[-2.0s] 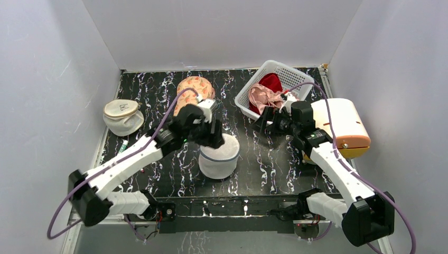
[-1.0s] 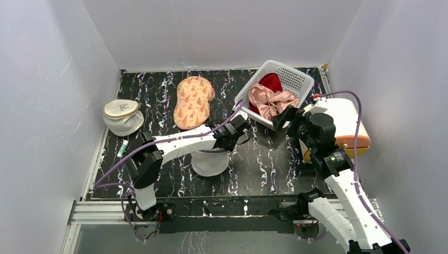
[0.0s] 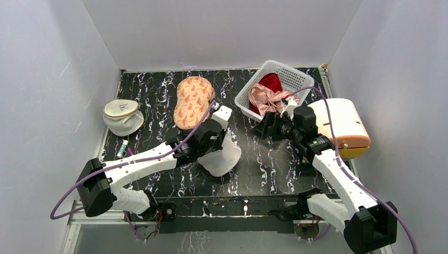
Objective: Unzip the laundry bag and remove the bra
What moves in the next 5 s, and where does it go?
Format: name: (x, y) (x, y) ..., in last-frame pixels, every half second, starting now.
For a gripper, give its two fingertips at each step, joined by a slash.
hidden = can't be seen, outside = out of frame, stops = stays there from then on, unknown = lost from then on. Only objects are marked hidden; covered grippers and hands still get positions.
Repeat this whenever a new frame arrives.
white mesh laundry bag: (219, 154) (226, 158) (229, 163) (226, 170) (229, 149) (218, 158) (217, 159) (217, 159) (217, 159) (219, 161) (224, 164)
robot's left gripper: (224, 134)/(224, 134) (229, 140)/(229, 140) (231, 147)/(231, 147) (229, 151)/(229, 151) (233, 147)/(233, 147) (222, 149)/(227, 164) (224, 147)/(233, 155) (223, 152)/(235, 162) (228, 156)/(231, 158) (231, 156)/(231, 156) (233, 158)/(233, 158)
robot's right gripper: (250, 131)/(265, 130) (240, 136)/(250, 136) (233, 137)/(240, 136) (234, 140)/(246, 142) (242, 140)/(255, 142) (245, 145)/(259, 146) (255, 138)/(271, 139) (257, 138)/(274, 139) (255, 144)/(271, 145) (244, 149)/(251, 147) (240, 153)/(242, 152)

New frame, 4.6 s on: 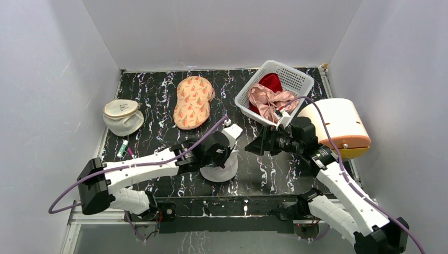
white mesh laundry bag: (219, 161) (224, 164) (229, 167) stops
robot's right gripper: (246, 148)/(256, 147) (240, 152)/(243, 150) (240, 154)/(242, 152) (241, 156)/(243, 154) (240, 159)/(241, 158) (240, 159)/(241, 157) (240, 150)/(244, 147) (232, 157)/(235, 153) (233, 155)/(236, 152) (234, 154)/(235, 153) (237, 152)/(237, 152)

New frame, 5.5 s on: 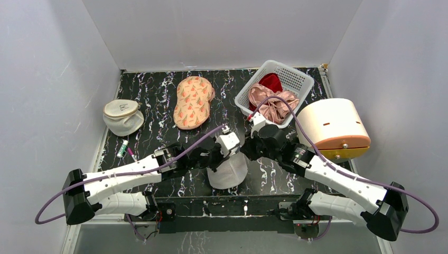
white mesh laundry bag: (227, 168) (228, 158) (224, 162) (223, 163) (225, 163) (227, 161) (231, 158) (233, 155) (234, 157) stops
robot's left gripper: (230, 157)/(230, 157) (230, 151)/(230, 151) (226, 154)/(234, 166) (222, 150)/(237, 161) (227, 153)/(229, 155) (228, 150)/(228, 150) (226, 144)/(226, 144) (224, 146)/(229, 151) (230, 147)/(237, 151) (230, 147)/(230, 147) (225, 145)/(225, 145)
robot's right gripper: (241, 149)/(241, 149) (237, 147)/(237, 147) (233, 153)/(233, 153) (232, 150)/(232, 150) (231, 151)/(231, 151) (236, 147)/(236, 147) (242, 141)/(242, 141) (240, 141)/(240, 141) (237, 143)/(237, 143) (240, 141)/(240, 141) (247, 138)/(247, 138)

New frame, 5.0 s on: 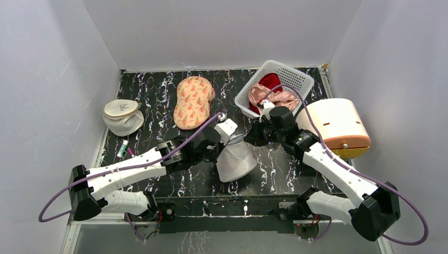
white mesh laundry bag: (236, 159) (236, 148) (234, 150) (234, 150) (234, 150) (235, 152) (232, 157) (229, 156) (228, 161) stops
robot's left gripper: (222, 146)/(223, 147) (226, 143)/(234, 151) (230, 145)/(235, 150) (225, 137)/(237, 152) (226, 135)/(232, 147) (230, 146)/(230, 147) (225, 148)/(225, 148) (221, 144)/(221, 144) (221, 145)/(226, 152) (224, 145)/(230, 153) (226, 144)/(226, 144)
robot's right gripper: (244, 139)/(244, 139) (239, 141)/(239, 141) (236, 145)/(236, 145) (236, 145)/(236, 145) (237, 145)/(237, 145) (237, 146)/(237, 146) (239, 143)/(239, 143) (245, 138)/(245, 138) (239, 145)/(239, 145) stops

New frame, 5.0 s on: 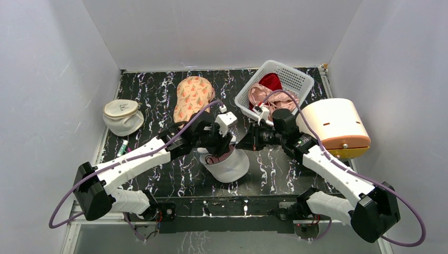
white mesh laundry bag: (225, 161) (229, 159) (234, 155) (234, 156) (232, 158) (231, 157) (235, 154) (238, 154) (235, 156) (233, 157) (231, 157)
dusty pink bra with black straps: (221, 157) (225, 157) (230, 152) (229, 153) (227, 153) (227, 152) (231, 152) (235, 155) (231, 155) (226, 155) (226, 154)
robot's left gripper: (225, 144)/(230, 149) (224, 141)/(224, 141) (221, 139)/(225, 144) (229, 141)/(235, 151) (231, 142)/(231, 143) (227, 138)/(227, 138) (224, 135)/(224, 135) (222, 138)/(224, 141) (224, 134)/(233, 144) (228, 138)/(236, 150) (230, 142)/(230, 142)
robot's right gripper: (236, 147)/(236, 147) (242, 140)/(242, 140) (246, 138)/(246, 138) (241, 142)/(241, 142) (238, 145)/(238, 145) (240, 138)/(240, 138) (247, 133)/(247, 133) (247, 138)/(247, 138) (242, 140)/(242, 140) (238, 143)/(238, 143) (240, 143)/(240, 143)

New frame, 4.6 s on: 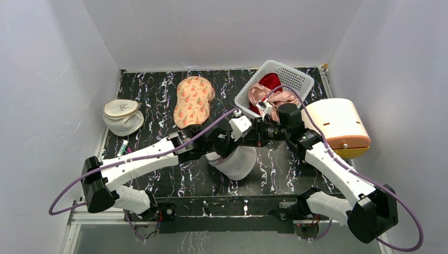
white mesh laundry bag: (232, 157) (231, 157) (230, 156) (227, 153) (221, 146) (221, 143) (221, 145) (223, 150) (222, 149) (219, 147) (218, 145)
dusty pink bra with black straps: (226, 155) (226, 154) (225, 153) (223, 152) (221, 147) (222, 144) (225, 146) (232, 149) (231, 145) (230, 143) (229, 141)
robot's left gripper: (229, 140)/(234, 147) (225, 140)/(225, 140) (222, 140)/(222, 140) (221, 132)/(221, 132) (209, 121)/(209, 121) (206, 124)/(206, 124) (200, 128)/(200, 128) (195, 139)/(195, 139) (192, 130)/(199, 131) (190, 137)/(203, 138) (209, 148)/(217, 143)
robot's right gripper: (239, 143)/(239, 143) (242, 140)/(242, 140) (241, 137)/(241, 137) (242, 139)/(254, 138) (241, 144)/(255, 143) (233, 153)/(248, 152) (247, 146)/(247, 146) (250, 144)/(250, 144) (247, 145)/(247, 145) (247, 142)/(253, 141) (239, 143)/(250, 139)

